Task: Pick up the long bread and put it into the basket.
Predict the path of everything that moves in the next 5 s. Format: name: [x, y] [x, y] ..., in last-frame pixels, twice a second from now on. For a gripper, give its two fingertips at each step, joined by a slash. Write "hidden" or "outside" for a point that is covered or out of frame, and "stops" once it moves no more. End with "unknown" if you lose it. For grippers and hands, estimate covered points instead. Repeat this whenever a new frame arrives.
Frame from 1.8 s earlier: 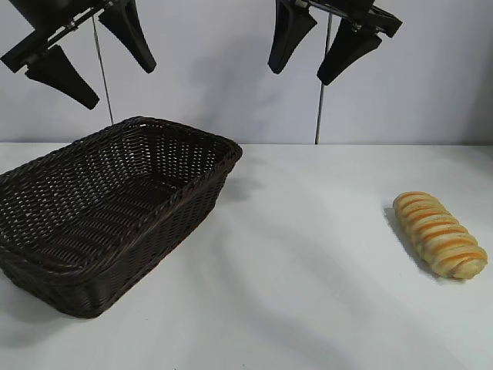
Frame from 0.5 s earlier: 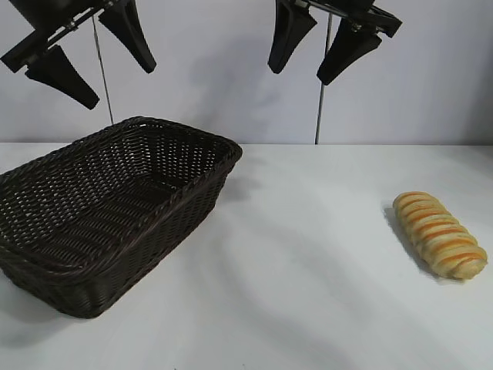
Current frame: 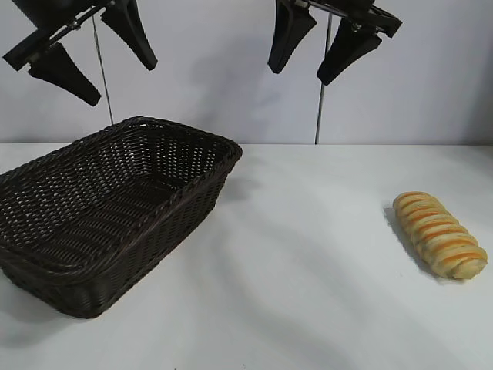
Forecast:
dark wicker basket: [109, 212] [109, 212] [109, 212] [109, 212] [109, 212] [109, 212] [109, 212] [111, 211] [113, 210] [127, 212] [145, 191]
left gripper: [96, 103]/[153, 67] [73, 96]/[133, 66] [42, 137]/[88, 108] [11, 178]/[43, 151] [0, 203]/[28, 176] [0, 220]/[29, 191] [0, 236]/[30, 205] [3, 246]/[29, 220] [9, 252]/[26, 236] [15, 258]/[30, 247] [32, 230]/[46, 220]

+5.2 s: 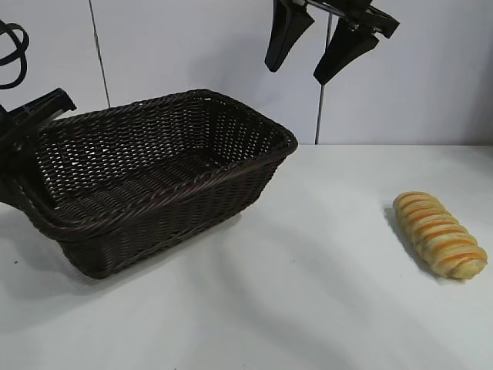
dark wicker basket: [153, 180] [173, 189] [191, 192] [200, 207] [201, 221] stops
left gripper: [40, 216]/[54, 206] [57, 210]/[71, 201] [80, 199]/[95, 192] [93, 207]/[108, 200] [92, 218]/[115, 211] [67, 209]/[133, 199] [68, 159]/[126, 143] [72, 120]/[127, 97] [77, 108]/[133, 79] [79, 117]/[135, 87] [80, 131]/[137, 100]
right gripper: [271, 70]/[320, 82] [271, 70]/[320, 82] [271, 70]/[320, 82] [271, 70]/[320, 82] [270, 69]/[320, 82] [270, 69]/[320, 82] [270, 69]/[320, 82] [270, 69]/[320, 82] [270, 69]/[320, 82] [285, 75]/[334, 83] [302, 81]/[351, 84]

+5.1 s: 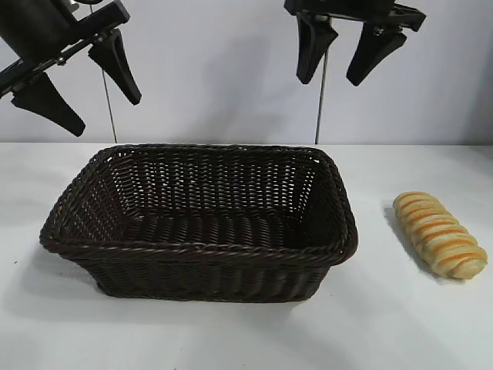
long striped bread: [439, 235] [439, 235] [439, 235] [439, 235] [439, 235] [440, 235] [444, 224] [448, 186] [452, 147] [391, 127] [328, 122]
right gripper: [304, 82]/[354, 84] [370, 82]/[422, 79] [389, 94]/[442, 91] [407, 176]/[462, 170] [426, 241]/[482, 231] [431, 255]/[480, 245] [447, 240]/[475, 230] [452, 200]/[481, 192] [458, 161]/[488, 153] [397, 141]/[427, 131] [335, 136]/[364, 126]

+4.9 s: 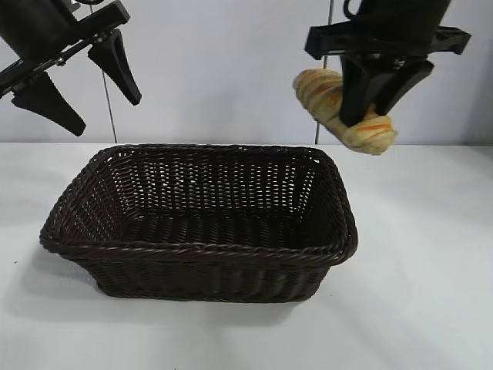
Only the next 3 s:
long striped bread: [344, 111] [277, 155] [242, 194] [241, 216] stops
right gripper: [350, 125]/[381, 115] [284, 170]/[312, 159] [247, 210]/[275, 198] [231, 220]/[279, 204] [248, 141]/[297, 136] [257, 102]/[307, 102] [259, 91]/[310, 92]

